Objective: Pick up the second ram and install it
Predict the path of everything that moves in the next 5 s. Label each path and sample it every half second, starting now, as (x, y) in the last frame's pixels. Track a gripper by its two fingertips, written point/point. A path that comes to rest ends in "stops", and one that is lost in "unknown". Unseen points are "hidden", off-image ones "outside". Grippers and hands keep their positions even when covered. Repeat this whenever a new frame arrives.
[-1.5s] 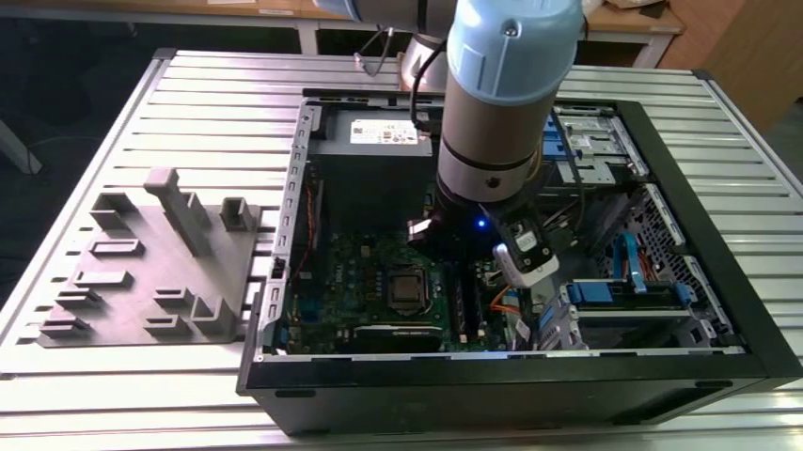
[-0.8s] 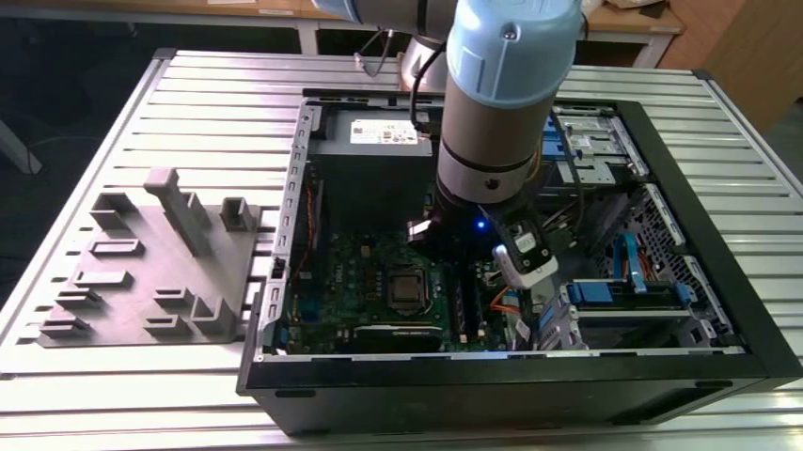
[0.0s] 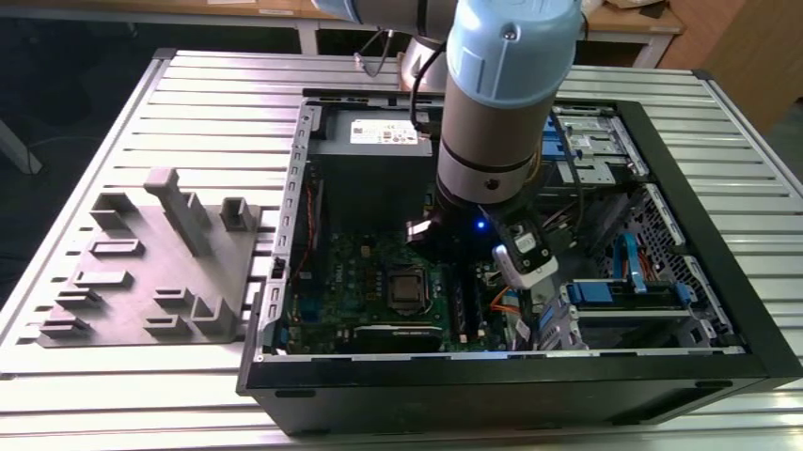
gripper: (463, 280)/(463, 280) (468, 280)/(458, 281) (469, 276)/(459, 276) (471, 270)/(460, 270) (472, 266)/(461, 267) (473, 265)/(462, 266) stops

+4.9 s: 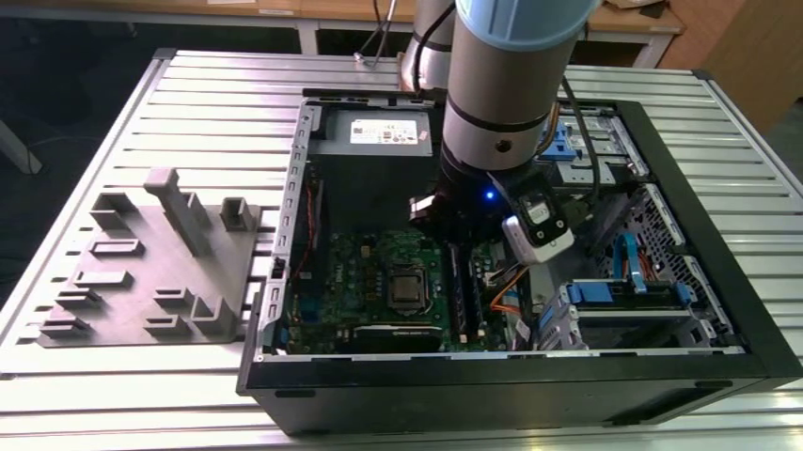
gripper: (467, 263)/(467, 263) (466, 258)/(466, 258) (465, 250)/(465, 250) (463, 242)/(463, 242) stops

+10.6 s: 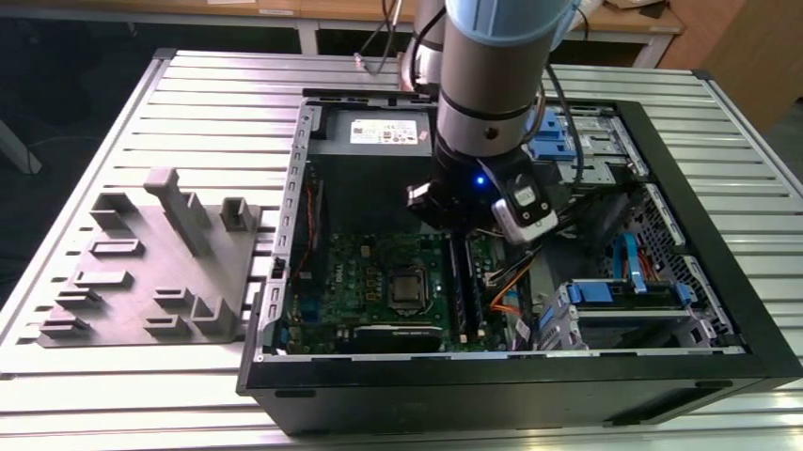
gripper: (462, 248)/(462, 248) (464, 258)/(464, 258) (465, 269)/(465, 269) (467, 277)/(467, 277) (468, 287)/(468, 287) (469, 294)/(469, 294) (470, 299)/(470, 299) (470, 305)/(470, 305) (469, 309)/(469, 309) stops

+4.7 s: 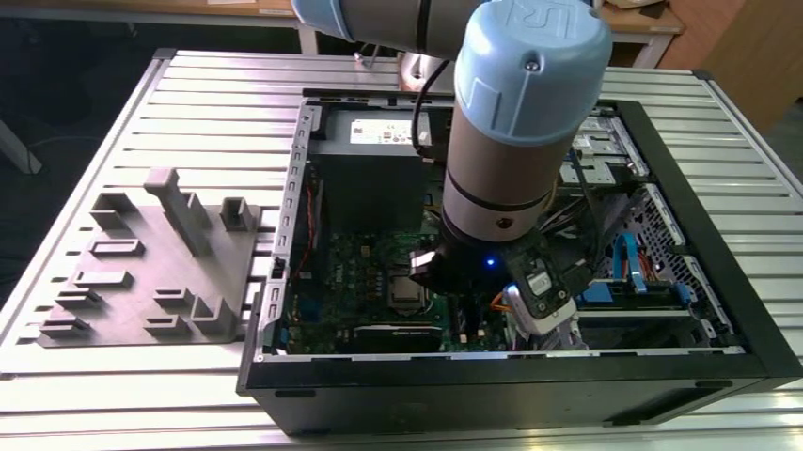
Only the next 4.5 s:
gripper: (469, 310)/(469, 310) (468, 312)/(468, 312) (468, 312)/(468, 312) (468, 313)/(468, 313) (468, 312)/(468, 312) (471, 305)/(471, 305) (471, 303)/(471, 303) (470, 297)/(470, 297) (468, 288)/(468, 288) (466, 278)/(466, 278)

